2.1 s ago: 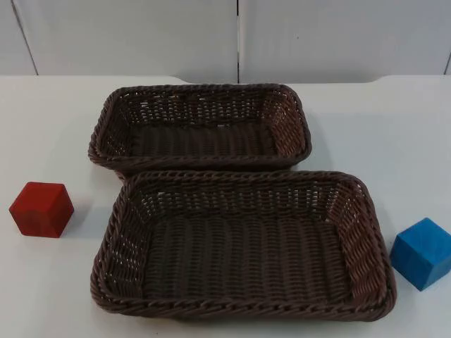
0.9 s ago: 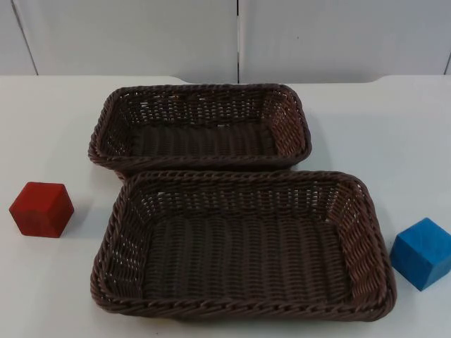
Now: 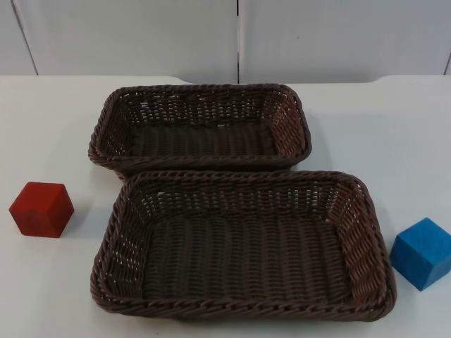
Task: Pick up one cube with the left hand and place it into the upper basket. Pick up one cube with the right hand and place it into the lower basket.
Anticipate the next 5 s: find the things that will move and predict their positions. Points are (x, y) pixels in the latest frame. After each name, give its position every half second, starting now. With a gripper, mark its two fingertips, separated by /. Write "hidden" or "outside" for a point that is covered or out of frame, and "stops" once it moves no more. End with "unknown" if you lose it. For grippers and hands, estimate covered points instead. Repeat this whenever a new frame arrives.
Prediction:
robot's left gripper: outside outside outside outside outside outside outside outside outside/(18, 60) outside/(51, 116) outside/(59, 132)

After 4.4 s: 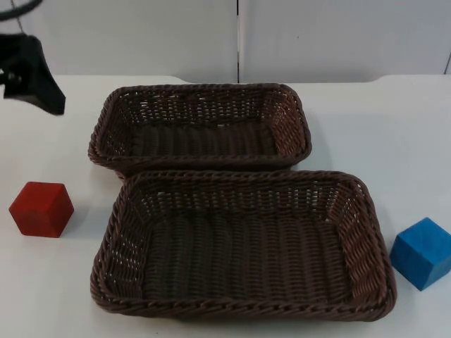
red cube: (42, 209) (42, 209) (42, 209) (42, 209) (40, 210) (39, 210) (33, 171) (27, 142) (22, 119) (16, 95) (55, 85)
robot's left gripper: outside/(47, 107) outside/(59, 133) outside/(61, 140) (0, 186)/(66, 179) (7, 220)/(70, 215) (21, 219)/(56, 216) (17, 186)/(54, 182) outside/(32, 96) outside/(31, 94) outside/(31, 94) (26, 92)/(64, 87)

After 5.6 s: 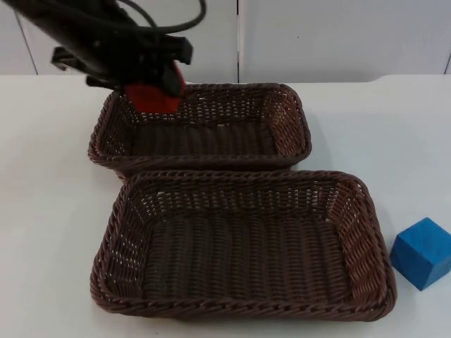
red cube: (155, 87) (196, 101) (203, 110) (203, 124) (204, 134) stops
robot's left gripper: (144, 91)/(175, 90) (189, 101)/(218, 100) (196, 111)/(224, 111) (194, 138)/(221, 139) (190, 138)/(233, 137) (186, 50)/(238, 46) outside outside outside outside outside

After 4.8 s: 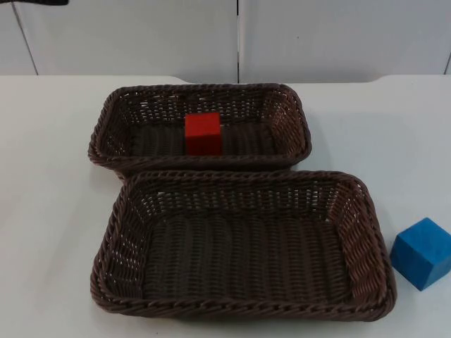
robot's right gripper: outside outside outside outside outside outside outside outside outside (432, 273)/outside (414, 263)/outside

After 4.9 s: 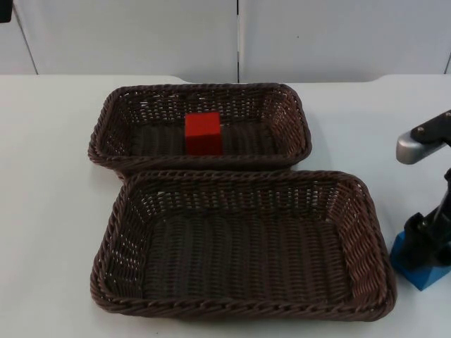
blue cube: (424, 254) (424, 254) (430, 248) hidden hidden hidden hidden hidden (383, 151) (271, 203) (236, 216)
robot's right gripper: (414, 263)/outside (413, 264)/outside (427, 270)/(450, 253) (442, 214)/outside outside outside outside outside (375, 166)/(397, 147) (258, 228)/(277, 201) (225, 228)/(246, 201)

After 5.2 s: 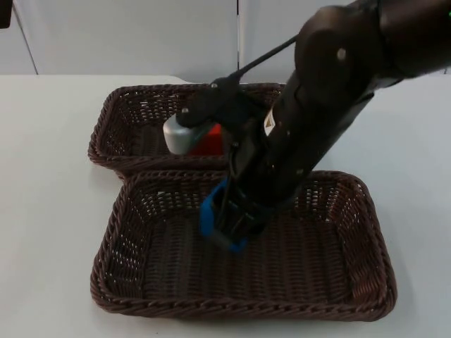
blue cube: (230, 215) (230, 228) (230, 242) stops
robot's right gripper: (223, 235)/(243, 209) (223, 257)/(243, 231) (216, 267)/(244, 235) (206, 211)/(241, 178) (208, 117)/(249, 86) (223, 52)/(270, 24) (303, 63)/(347, 30) (430, 99)/outside outside outside outside

